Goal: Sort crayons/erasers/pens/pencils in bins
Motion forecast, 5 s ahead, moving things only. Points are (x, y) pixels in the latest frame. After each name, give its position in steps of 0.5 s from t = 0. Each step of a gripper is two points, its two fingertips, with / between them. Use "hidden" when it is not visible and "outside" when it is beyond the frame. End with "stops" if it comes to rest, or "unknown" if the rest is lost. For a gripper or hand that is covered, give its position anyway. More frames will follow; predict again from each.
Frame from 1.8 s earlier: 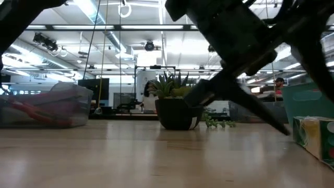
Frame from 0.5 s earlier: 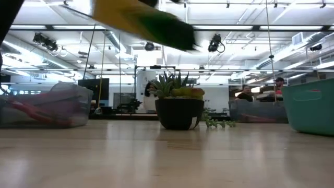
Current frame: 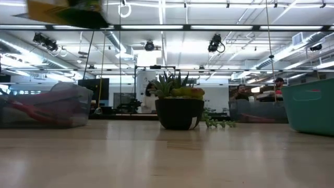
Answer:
yellow and green crayon box: (66, 9) (27, 67) (34, 97) (36, 102) (32, 105) (24, 107) stops
teal plastic bin: (314, 108) (314, 108) (314, 108) (314, 108) (314, 108) (314, 108) (314, 107) (313, 107) (309, 107) stops
robot's left gripper: (77, 7)/(76, 5) (35, 57)/(33, 56) (53, 80)/(44, 78) (80, 58)/(72, 52) (98, 94)/(95, 94) (75, 93)/(69, 93) (106, 47)/(107, 42) (126, 16)/(129, 9) (123, 10)/(125, 4) (123, 11)/(125, 5) (125, 16)/(129, 10)
robot's right gripper: outside outside outside outside outside (265, 27)/(267, 34) (263, 78)/(259, 83) (287, 103)/(277, 103) (278, 99)/(271, 100) (270, 87)/(265, 90) (236, 42)/(237, 50)

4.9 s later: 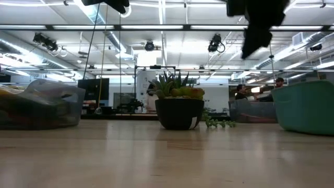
robot's left gripper: (123, 12)/(127, 6) (146, 24)/(152, 19) (152, 68)/(159, 63) (154, 104)/(166, 97) (155, 107)/(162, 105) (154, 106)/(155, 106) (148, 104)/(149, 103) (148, 104)/(151, 103) (150, 90)/(157, 87) (152, 51)/(157, 46) (146, 35)/(150, 30)
robot's right gripper: (247, 56)/(246, 63) (219, 35)/(224, 42) (202, 57)/(207, 63) (212, 46)/(217, 54) (216, 45)/(221, 52) (217, 45)/(221, 52) (217, 45)/(221, 52) (217, 45)/(221, 52) (216, 45)/(220, 52) (184, 68)/(185, 73) (173, 99)/(174, 103)

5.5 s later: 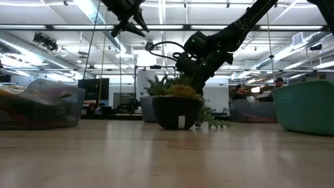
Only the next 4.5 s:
robot's left gripper: (145, 36)/(149, 31) (145, 36)/(149, 32) (144, 28)/(147, 24) (110, 24)/(110, 24) (80, 28)/(80, 27) (84, 44)/(84, 44) (90, 51)/(90, 50) (91, 56)/(91, 53) stops
robot's right gripper: (173, 99)/(175, 103) (178, 103)/(181, 106) (190, 68)/(193, 74) (231, 46)/(232, 47) (254, 47)/(254, 48) (257, 53)/(257, 53) (254, 63)/(254, 63) (256, 67)/(256, 68) stops

